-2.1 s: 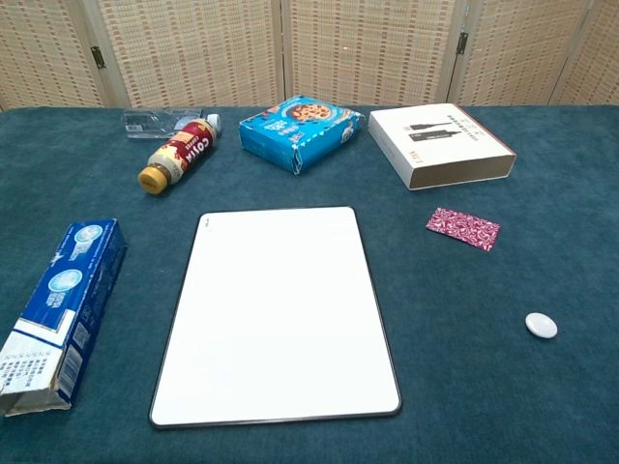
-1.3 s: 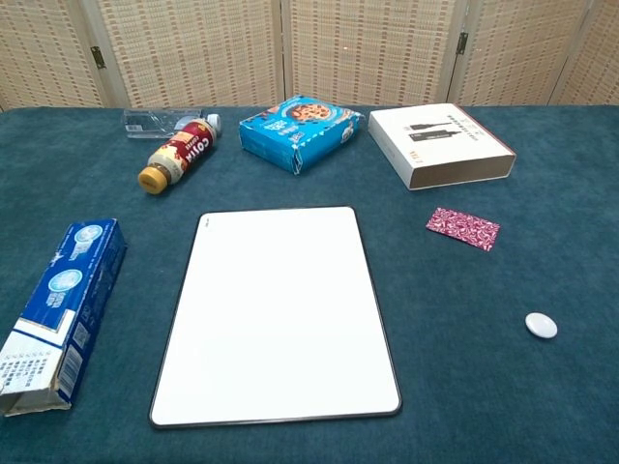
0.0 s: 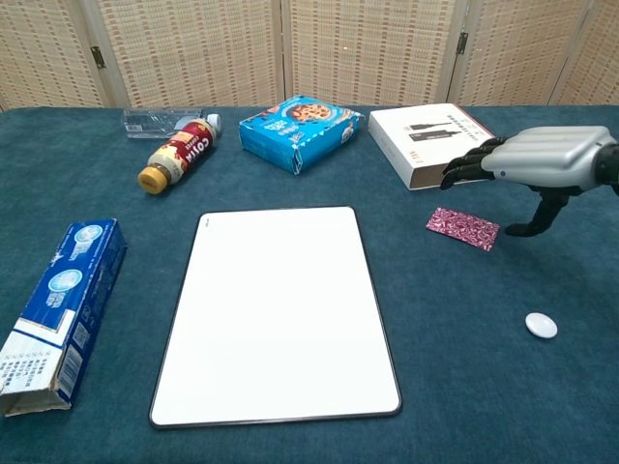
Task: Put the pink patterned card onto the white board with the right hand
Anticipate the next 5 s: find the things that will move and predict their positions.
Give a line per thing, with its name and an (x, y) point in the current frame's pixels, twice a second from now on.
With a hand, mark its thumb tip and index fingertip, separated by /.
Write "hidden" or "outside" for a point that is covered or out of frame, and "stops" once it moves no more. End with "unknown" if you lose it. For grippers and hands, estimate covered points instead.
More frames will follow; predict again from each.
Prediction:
pink patterned card: (463, 228) (463, 228) (463, 228) (463, 228) (465, 228) (469, 228) (478, 224) (455, 215) (369, 223) (307, 246) (303, 257)
five-fingered robot hand: (508, 230)/(444, 188) (494, 247)/(426, 210) (499, 248)/(428, 220) (501, 246)/(431, 218) (497, 245)/(430, 218) (500, 245)/(434, 218) (502, 243)/(444, 218) (473, 238)/(421, 215) (395, 243)/(330, 215) (362, 253)/(279, 208) (425, 263)/(341, 204)

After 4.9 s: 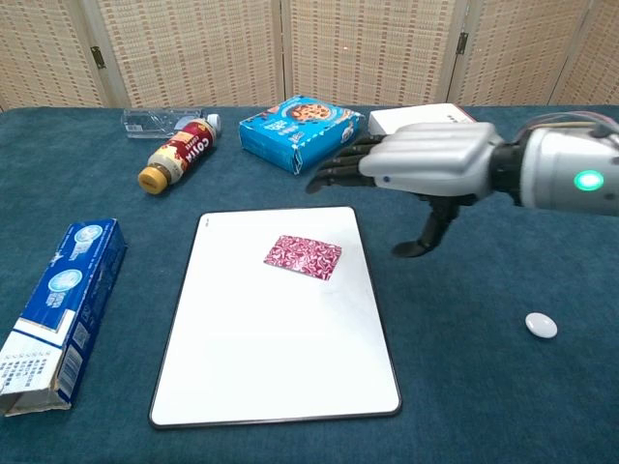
white round magnet: (542, 325) (542, 325) (542, 325) (542, 325) (541, 325) (538, 322) (511, 301) (416, 247) (351, 237) (324, 242) (318, 253)
five-fingered robot hand: (396, 251)/(309, 190) (545, 310)/(465, 257) (585, 339)/(527, 299) (571, 343)/(518, 308) (558, 341)/(514, 312) (550, 338)/(515, 314) (522, 316)/(494, 294) (426, 259)/(400, 241) (361, 247)/(336, 232) (331, 247)/(301, 231) (358, 227)/(316, 201)

